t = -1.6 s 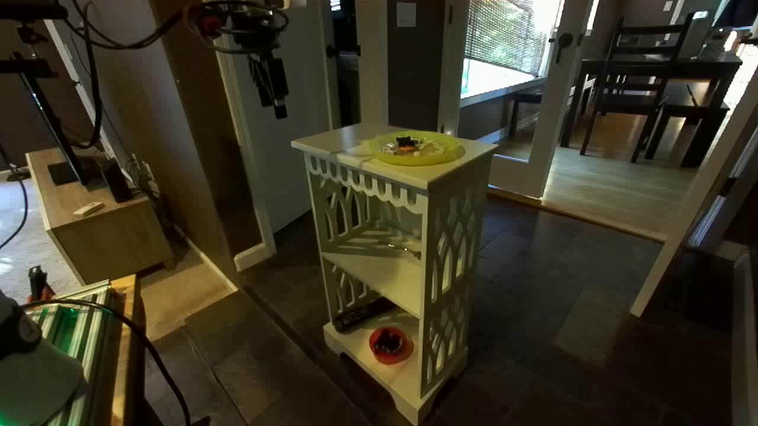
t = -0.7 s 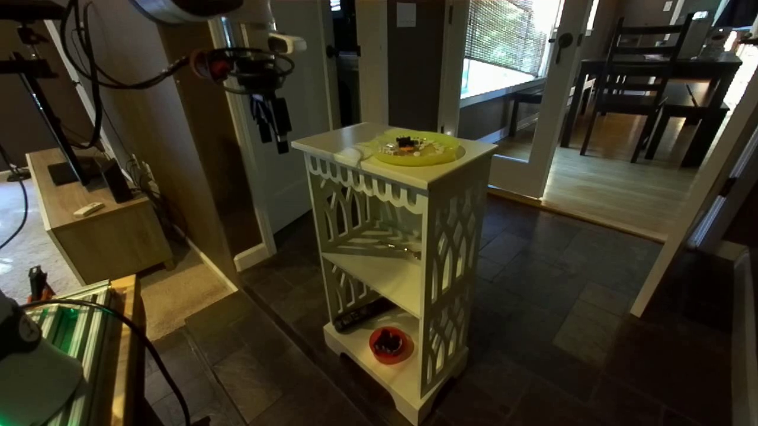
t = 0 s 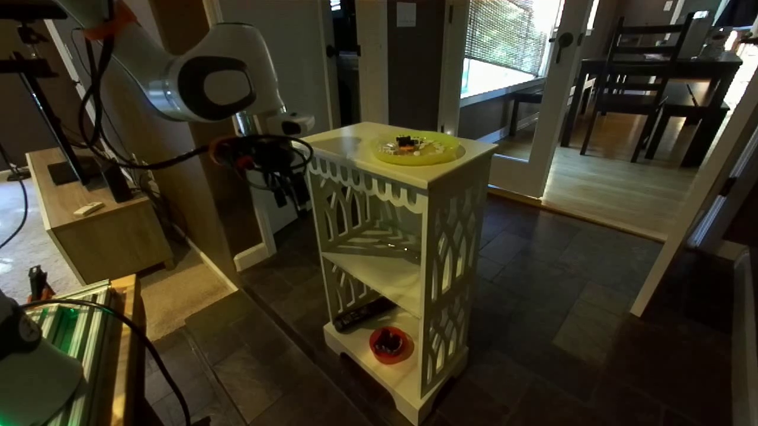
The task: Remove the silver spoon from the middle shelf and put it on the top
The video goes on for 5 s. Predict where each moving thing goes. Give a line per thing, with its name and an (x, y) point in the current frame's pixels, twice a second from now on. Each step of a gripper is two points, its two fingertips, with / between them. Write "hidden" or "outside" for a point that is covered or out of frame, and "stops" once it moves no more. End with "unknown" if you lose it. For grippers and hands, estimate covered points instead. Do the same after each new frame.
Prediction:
gripper: (303, 217)/(284, 205) (330, 242)/(306, 234) (333, 243)/(308, 235) (340, 251)/(313, 243) (365, 267)/(337, 260) (381, 258)/(352, 252) (373, 256)/(344, 247) (345, 288)/(316, 277) (363, 282)/(334, 274) (378, 262)/(349, 257) (381, 256)/(352, 250)

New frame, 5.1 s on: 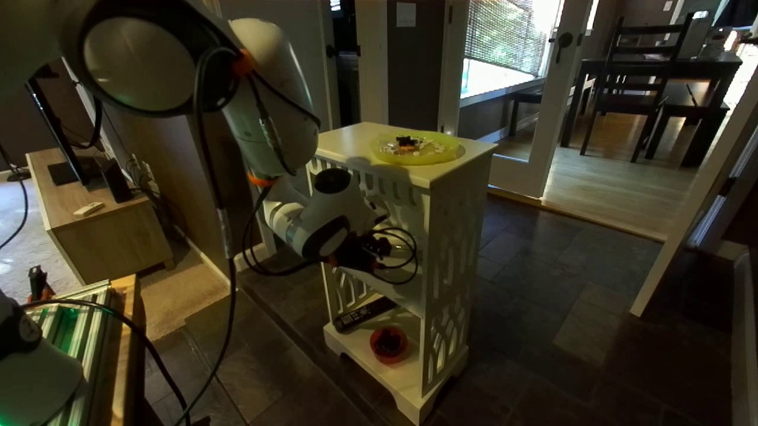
silver spoon: (386, 248) (386, 248) (386, 248) (386, 248) (386, 248) (387, 250) (389, 252) (391, 254) (393, 256) (394, 259) (395, 262)
gripper: (381, 256)/(352, 250) (384, 248)/(356, 242) (392, 247)/(365, 244) (398, 235)/(372, 235) (402, 235)/(376, 234) (402, 241)/(377, 238) (401, 244)/(377, 238) (398, 247)/(375, 239) (390, 256)/(366, 247) (386, 259)/(362, 251) (395, 255)/(370, 248)

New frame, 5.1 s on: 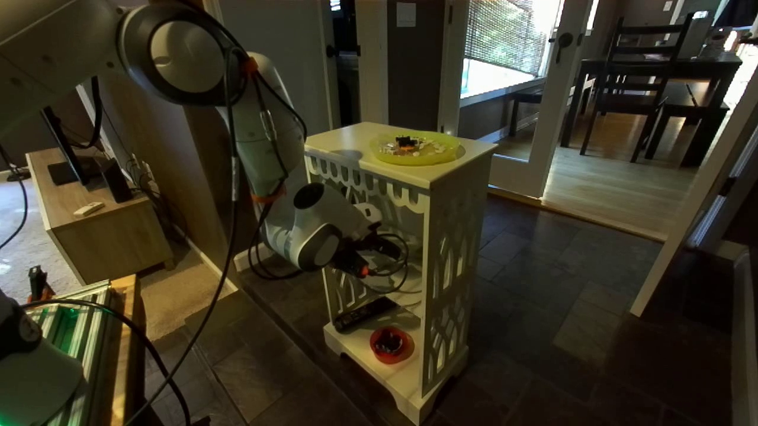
silver spoon: (396, 263) (396, 263) (396, 263) (396, 263) (400, 264) (396, 263) (392, 262) (381, 261) (370, 260) (354, 272) (333, 295)
gripper: (396, 255)/(372, 247) (401, 259)/(380, 246) (404, 263)/(386, 250) (404, 262)/(397, 257) (404, 262)/(402, 260) (400, 262)/(398, 260) (388, 265)/(387, 264) (379, 268)/(378, 267) (366, 266)/(364, 265) (340, 269)/(339, 267) (311, 306)/(311, 304)

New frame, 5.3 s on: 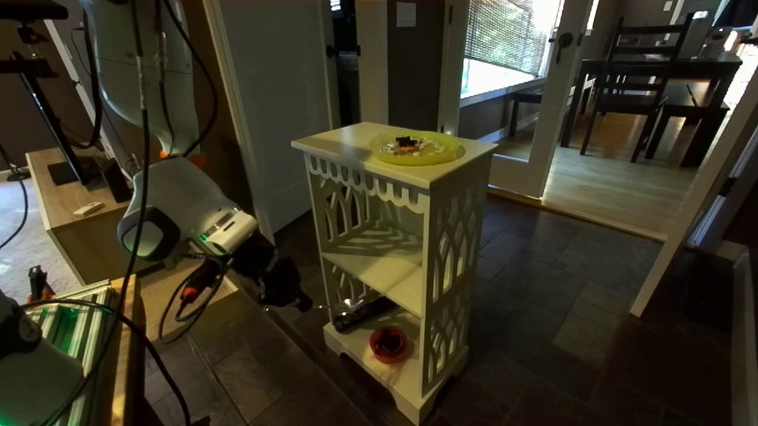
silver spoon: (322, 306) (326, 259) (331, 185) (337, 118) (334, 89) (333, 72) (335, 80) (338, 99) (344, 112) (356, 125) (362, 133)
gripper: (309, 306)/(310, 303) (314, 262)/(315, 260) (310, 192)/(311, 190) (323, 112)/(323, 113) (308, 72)/(307, 74) (333, 78)/(331, 79) (336, 79)/(334, 80) (341, 102)/(339, 102) (346, 115)/(344, 115) (354, 127)/(351, 127) (362, 136)/(360, 136)

